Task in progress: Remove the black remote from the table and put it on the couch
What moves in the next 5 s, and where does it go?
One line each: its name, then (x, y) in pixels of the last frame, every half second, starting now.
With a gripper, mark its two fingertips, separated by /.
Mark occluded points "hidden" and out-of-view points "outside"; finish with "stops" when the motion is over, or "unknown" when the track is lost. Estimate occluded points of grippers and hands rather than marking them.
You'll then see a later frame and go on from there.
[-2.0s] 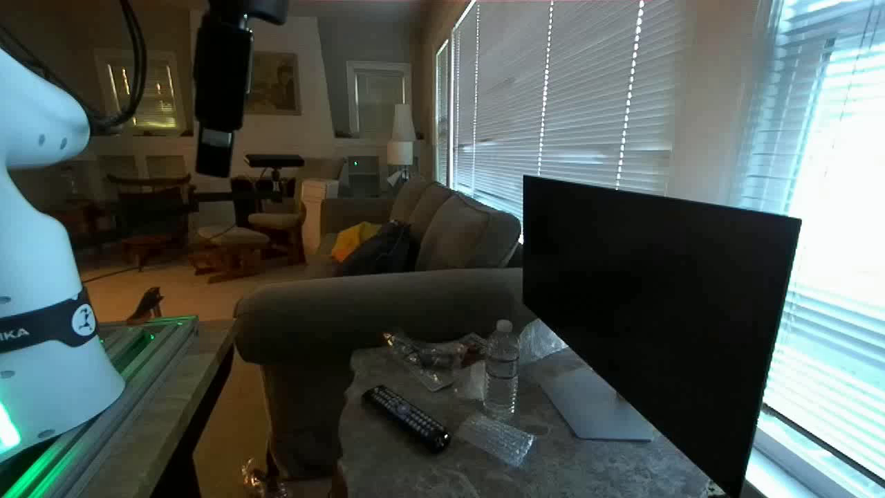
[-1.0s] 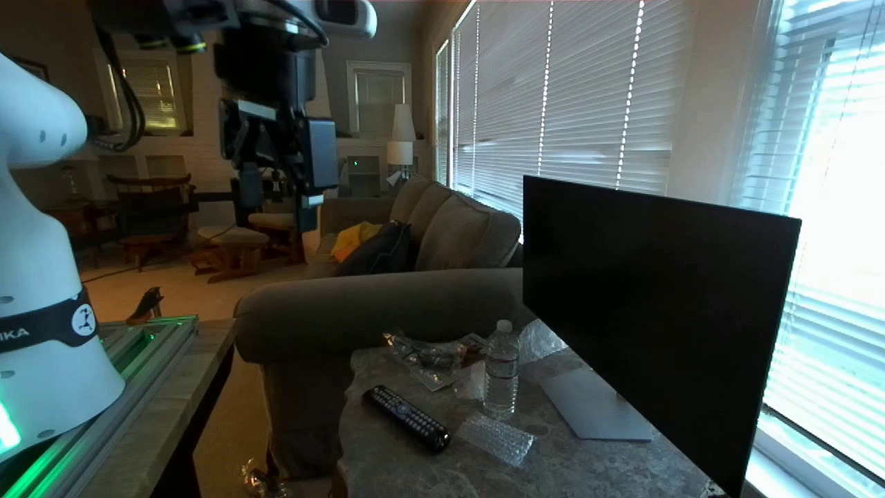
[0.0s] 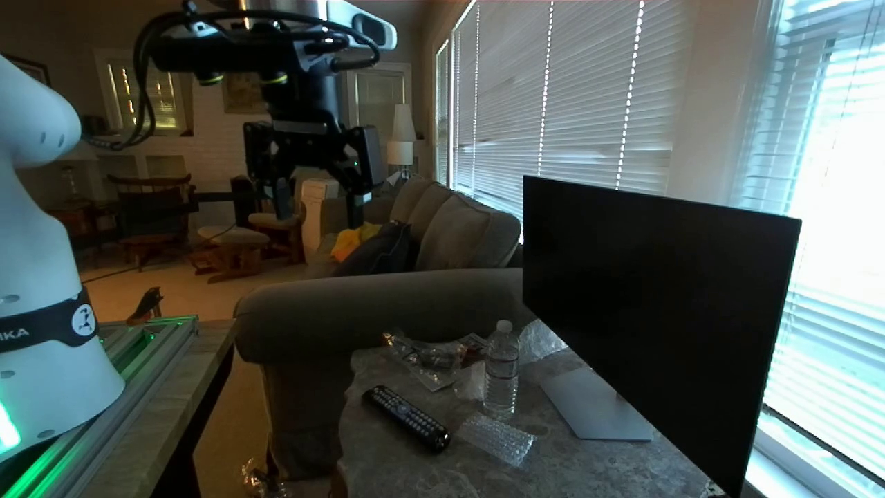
gripper: (357, 226)/(291, 219) (407, 219)/(341, 226) (413, 247)/(355, 261) (412, 279)/(365, 300) (411, 302)/(370, 328) (411, 303)/(371, 329) (418, 306)/(381, 331) (431, 332)/(396, 357) (429, 363)/(395, 387) (432, 377)/(400, 403) (431, 395)/(399, 422)

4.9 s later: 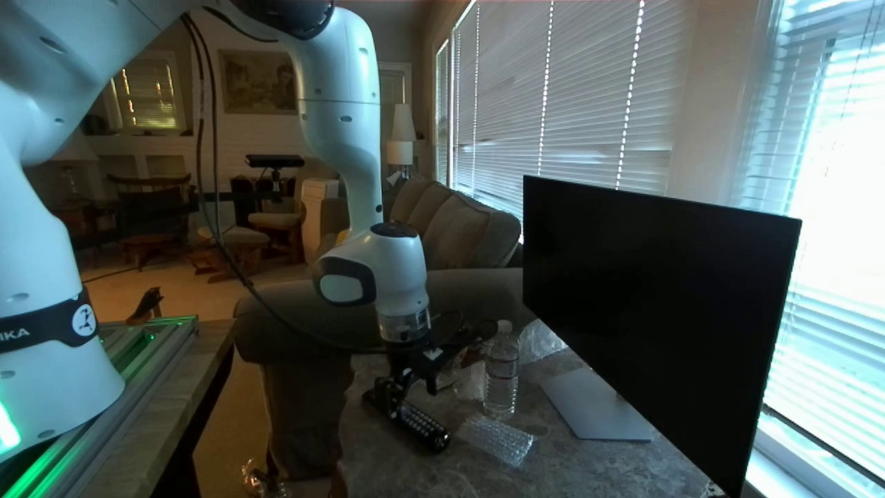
black remote: (407, 418) (407, 418) (407, 418) (407, 418) (409, 417) (402, 400) (394, 381) (388, 350) (373, 323) (355, 308) (340, 302)
gripper: (431, 393)/(400, 420) (428, 398)/(397, 427) (430, 403)/(400, 432) (431, 407)/(406, 432) (429, 414)/(413, 431) (430, 408)/(414, 425) (415, 385)/(396, 399) (402, 349)/(380, 358) (388, 328)/(364, 332) (363, 309)/(341, 308) (364, 309)/(342, 307)

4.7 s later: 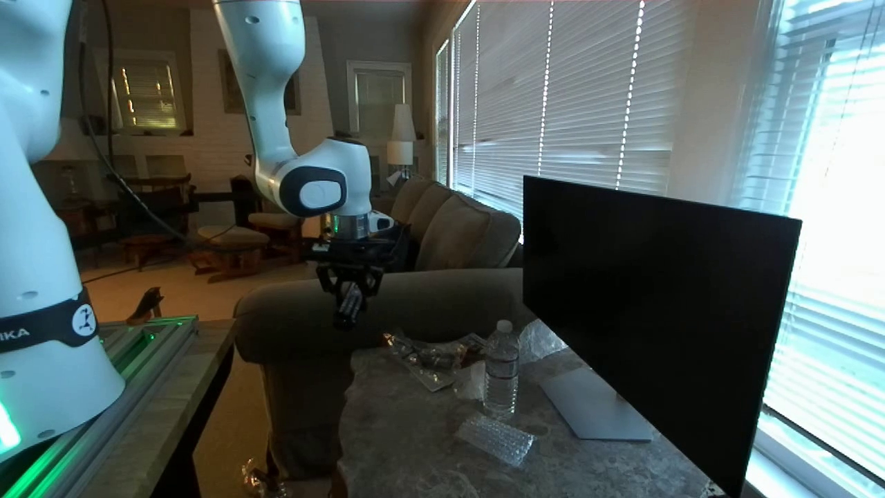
black remote: (350, 304) (335, 301) (324, 295) (321, 279) (325, 273) stops
gripper: (364, 309)/(342, 307) (358, 311)/(337, 308) (327, 302)/(311, 296) (317, 287)/(308, 279) stops

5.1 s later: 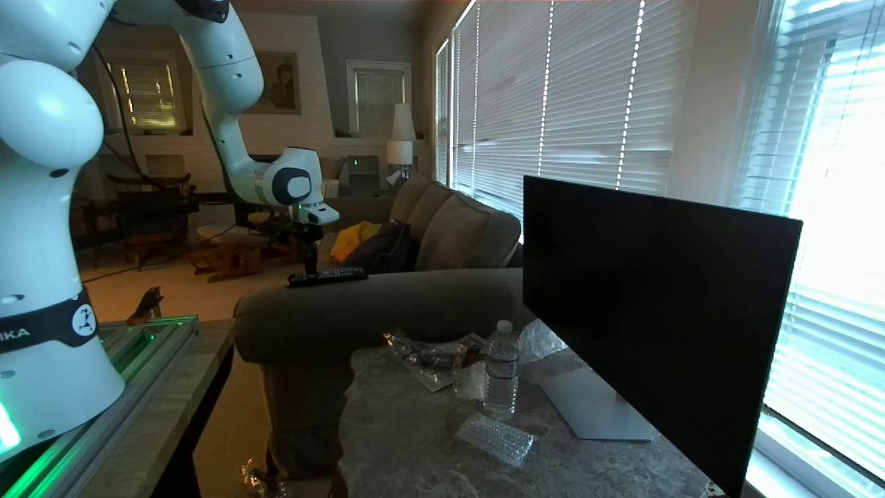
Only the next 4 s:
gripper: (313, 283)/(314, 276) (315, 285)/(316, 275) (309, 278)/(310, 266) (304, 256)/(305, 246) (302, 237)/(302, 228) (293, 216)/(291, 209) (292, 198)/(284, 192) (290, 194)/(277, 186) (289, 195)/(276, 186)

